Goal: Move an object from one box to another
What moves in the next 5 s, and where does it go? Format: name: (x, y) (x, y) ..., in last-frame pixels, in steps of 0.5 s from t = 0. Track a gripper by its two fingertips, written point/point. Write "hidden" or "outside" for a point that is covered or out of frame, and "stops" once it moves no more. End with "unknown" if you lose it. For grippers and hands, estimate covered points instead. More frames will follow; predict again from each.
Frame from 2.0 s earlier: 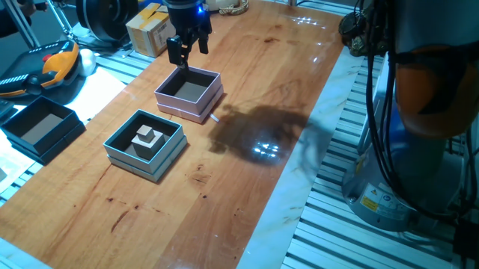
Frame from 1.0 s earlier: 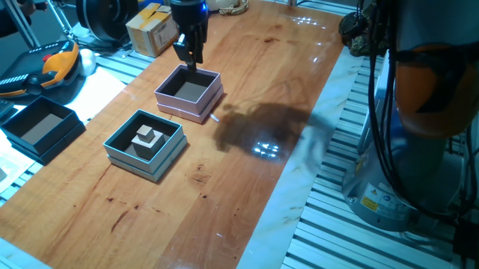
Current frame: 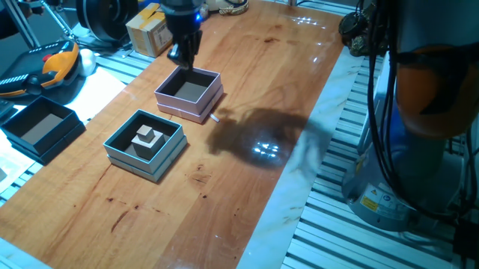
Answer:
gripper: (188, 73)/(188, 73) (179, 85)/(179, 85) (174, 92)/(174, 92) (170, 96)/(170, 96) (170, 95)/(170, 95) (170, 95)/(170, 95) (164, 100)/(164, 100) (155, 114)/(155, 114) (150, 122)/(150, 122) (143, 121)/(143, 121) (141, 121)/(141, 121)

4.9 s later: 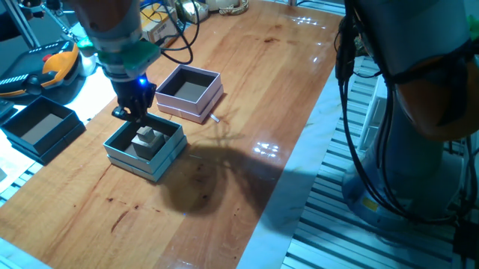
gripper: (141, 121)/(141, 121) (141, 123)/(141, 123) (141, 124)/(142, 123) (137, 129)/(147, 119) (137, 133)/(154, 117) (140, 134)/(152, 122) (139, 136)/(150, 124) (138, 137)/(150, 125) (137, 134)/(147, 123) (139, 133)/(146, 126) (141, 127)/(148, 120)

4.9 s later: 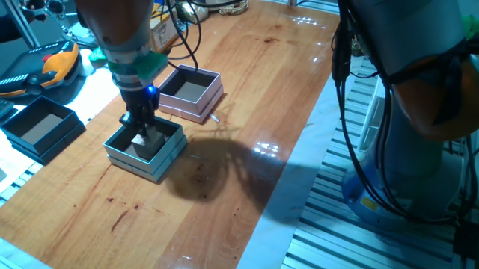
small wooden cube: (149, 132) (153, 116) (164, 106) (174, 96) (174, 96) (174, 96) (177, 92) (185, 84) (192, 80) (198, 80) (199, 83)
gripper: (142, 131)/(148, 124) (145, 115)/(151, 108) (161, 105)/(167, 98) (170, 93)/(175, 87) (170, 93)/(176, 86) (170, 93)/(175, 86) (172, 91)/(177, 84) (180, 84)/(186, 77) (188, 78)/(192, 72) (194, 79)/(198, 73) (194, 80)/(199, 75)

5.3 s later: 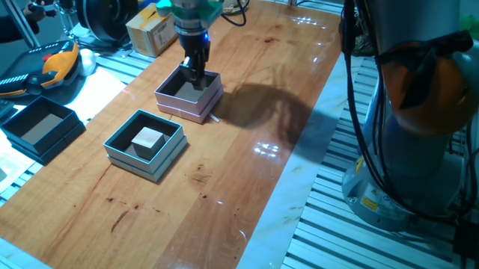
small wooden cube: (199, 84) (201, 89) (201, 94) (201, 94) (200, 94) stops
gripper: (195, 83)/(199, 77) (197, 88)/(201, 82) (197, 93)/(202, 87) (197, 93)/(202, 87) (196, 92)/(201, 86) (196, 94)/(201, 89) (196, 96)/(201, 90) (196, 96)/(201, 91) (196, 98)/(201, 92) (193, 97)/(202, 88) (189, 87)/(196, 79)

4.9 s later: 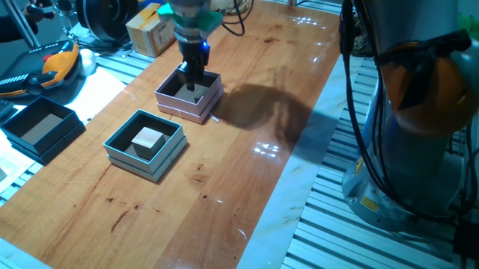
gripper: (190, 89)/(198, 80) (185, 79)/(188, 77) (174, 78)/(174, 78) (165, 92)/(165, 92) (165, 99)/(165, 99) (165, 99)/(165, 99) (164, 103)/(164, 103) (155, 111)/(155, 111) (149, 122)/(149, 122) (142, 128)/(146, 124) (139, 132)/(150, 120)

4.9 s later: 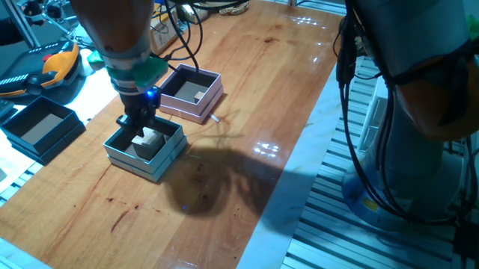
large wooden cube: (148, 143) (148, 143) (148, 143) (148, 143) (148, 143) (148, 144) (149, 144) (150, 144) (149, 143) (147, 135) (144, 121)
gripper: (139, 131)/(149, 121) (138, 137)/(154, 120) (138, 141)/(154, 124) (137, 144)/(155, 123) (136, 146)/(156, 124) (137, 148)/(156, 126) (138, 149)/(157, 127) (141, 148)/(156, 131) (142, 146)/(154, 132) (139, 139)/(152, 126) (136, 123)/(150, 109)

